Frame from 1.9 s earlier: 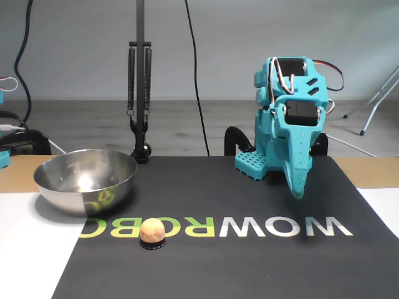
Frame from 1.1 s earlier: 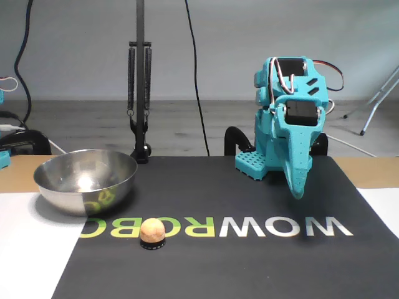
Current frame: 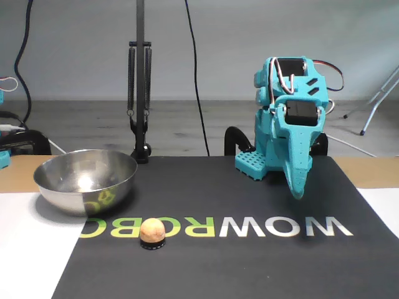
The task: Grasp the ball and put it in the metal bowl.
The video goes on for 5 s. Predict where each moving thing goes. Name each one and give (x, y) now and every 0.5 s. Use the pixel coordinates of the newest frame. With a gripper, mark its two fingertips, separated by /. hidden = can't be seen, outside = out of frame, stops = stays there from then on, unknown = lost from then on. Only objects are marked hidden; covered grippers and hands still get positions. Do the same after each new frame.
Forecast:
gripper: (299, 194)/(299, 194) (299, 194)/(299, 194) (299, 194)/(299, 194) (299, 194)/(299, 194) (299, 194)/(299, 194) (299, 187)/(299, 187) (295, 156)/(295, 156) (294, 155)/(294, 155) (293, 182)/(293, 182) (287, 197)/(287, 197) (266, 187)/(266, 187)

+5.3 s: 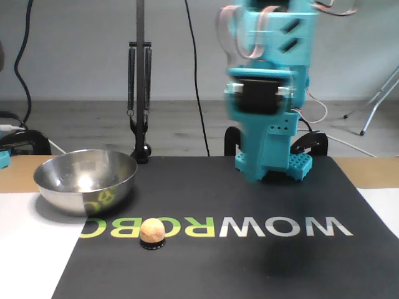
gripper: (257, 182)/(257, 182) (231, 178)/(231, 178) (200, 173)/(200, 173) (171, 178)/(171, 178) (152, 175)/(152, 175) (150, 184)/(150, 184) (145, 194)/(145, 194) (143, 195)/(143, 195) (141, 209)/(141, 209) (154, 214)/(154, 214) (158, 212)/(158, 212)

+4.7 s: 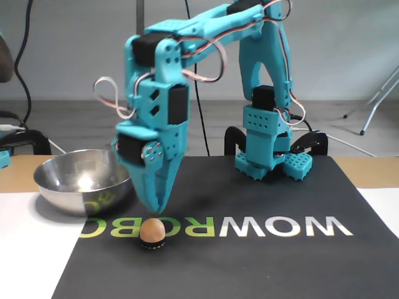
gripper: (158, 214)/(158, 214) (151, 215)/(151, 215) (150, 216)/(150, 216) (150, 217)/(143, 221) (157, 220)/(138, 230) (158, 221)/(139, 231) (158, 221)/(139, 231) (158, 221)/(139, 231) (158, 221)/(126, 238) (164, 227)/(132, 246) (165, 231)/(133, 250)

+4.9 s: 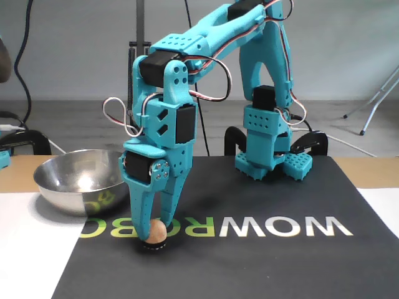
tan ball with black base: (154, 234) (154, 234) (154, 234) (154, 234) (152, 230) (146, 219) (140, 201) (138, 181) (128, 166) (115, 156) (102, 145)
gripper: (165, 230)/(132, 250) (165, 231)/(133, 251) (165, 231)/(133, 251) (164, 232)/(138, 248) (163, 231)/(137, 247) (155, 216)/(127, 227) (149, 202)/(119, 209) (155, 187)/(126, 194) (135, 162)/(102, 164) (120, 153)/(86, 153) (111, 147)/(76, 145)

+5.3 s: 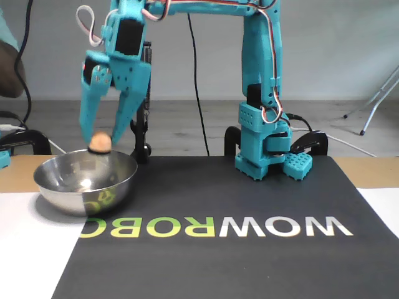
tan ball with black base: (100, 143) (83, 158) (84, 170) (84, 170) (84, 170) (84, 170) (80, 170) (79, 170) (84, 175) (95, 185) (96, 186)
gripper: (110, 147)/(75, 145) (92, 160)/(56, 159) (92, 171)/(57, 172) (92, 171)/(57, 172) (92, 171)/(56, 172) (92, 171)/(56, 172) (90, 171)/(55, 172) (88, 171)/(52, 171) (88, 171)/(52, 171) (88, 170)/(43, 171) (88, 171)/(60, 171)

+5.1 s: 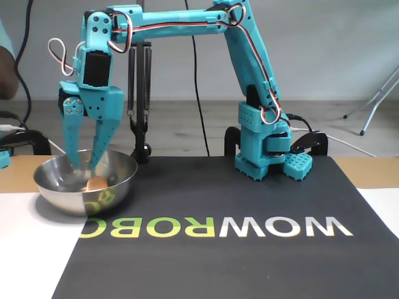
gripper: (88, 171)/(74, 171) (89, 171)/(89, 171) (112, 179)/(112, 179) (151, 175)/(151, 175) (217, 180)/(217, 180) (279, 192)/(279, 192) (310, 190)/(310, 190) (317, 177)/(317, 177) (320, 163)/(320, 163) (319, 169)/(319, 169) (313, 180)/(313, 180)

